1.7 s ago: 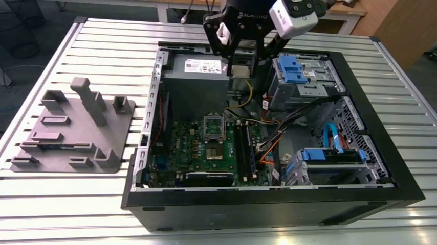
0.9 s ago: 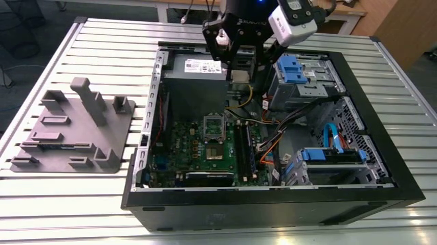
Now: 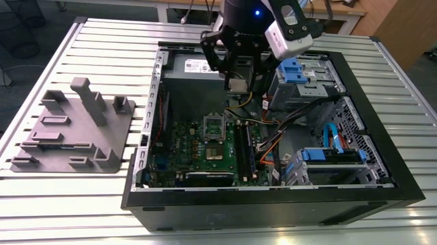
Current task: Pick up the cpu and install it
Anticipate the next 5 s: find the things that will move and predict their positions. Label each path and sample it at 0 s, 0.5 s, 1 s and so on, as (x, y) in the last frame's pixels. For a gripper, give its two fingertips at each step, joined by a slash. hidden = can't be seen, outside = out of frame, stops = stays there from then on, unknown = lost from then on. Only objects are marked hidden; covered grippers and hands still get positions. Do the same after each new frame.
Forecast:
square silver CPU: (238, 86) (234, 89) (231, 93) (229, 97) (227, 102) (227, 104) (226, 105) (224, 109) (223, 114) (223, 117) (222, 119)
gripper: (250, 92)/(229, 92) (246, 95)/(225, 95) (242, 98)/(221, 98) (241, 104)/(220, 103) (240, 110)/(219, 110) (239, 111)/(219, 111) (239, 112)/(218, 112) (237, 116)/(216, 116) (236, 120)/(216, 120) (235, 124)/(215, 123) (234, 127)/(215, 127)

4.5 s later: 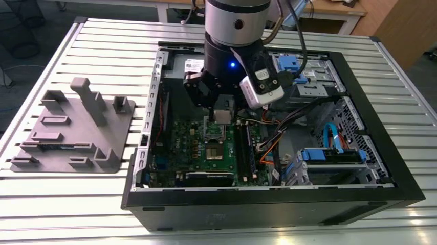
square silver CPU: (223, 117) (222, 119) (220, 122) (218, 124) (217, 127) (217, 127) stops
gripper: (235, 124)/(215, 123) (234, 127)/(215, 127) (231, 130)/(212, 129) (231, 132)/(212, 132) (230, 135)/(211, 135) (230, 134)/(211, 134) (229, 134)/(211, 134) (229, 134)/(210, 134) (229, 134)/(210, 134) (228, 136)/(210, 136) (228, 138)/(210, 138)

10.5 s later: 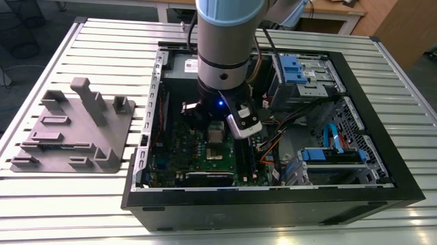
square silver CPU: (215, 137) (216, 139) (216, 142) (216, 145) (216, 147) (215, 148) stops
gripper: (227, 144)/(210, 144) (228, 147)/(211, 147) (228, 150)/(211, 150) (228, 153)/(211, 153) (228, 156)/(211, 156) (228, 157)/(211, 157) (227, 158)/(210, 158) stops

